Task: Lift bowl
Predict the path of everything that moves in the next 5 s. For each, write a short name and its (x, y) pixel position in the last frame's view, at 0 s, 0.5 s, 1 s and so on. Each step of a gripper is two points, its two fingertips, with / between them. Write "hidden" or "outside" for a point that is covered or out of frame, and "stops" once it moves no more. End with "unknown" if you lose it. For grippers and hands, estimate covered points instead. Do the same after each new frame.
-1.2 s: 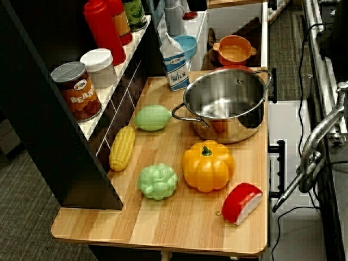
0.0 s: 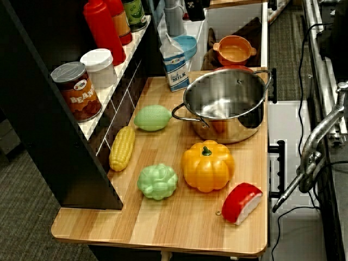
light blue bowl: (182, 48) (182, 48) (182, 48) (182, 48) (182, 48) (181, 47) (187, 50) (196, 53) (198, 47) (198, 39) (198, 30)
black robot gripper: (197, 20)/(196, 10) (193, 24)/(192, 13) (192, 33)/(190, 22) (193, 41)/(191, 30) (196, 47)/(192, 36) (194, 54)/(190, 43) (197, 60)/(192, 49) (201, 66)/(197, 54) (203, 60)/(199, 49) (205, 53)/(201, 41) (206, 45)/(202, 34)

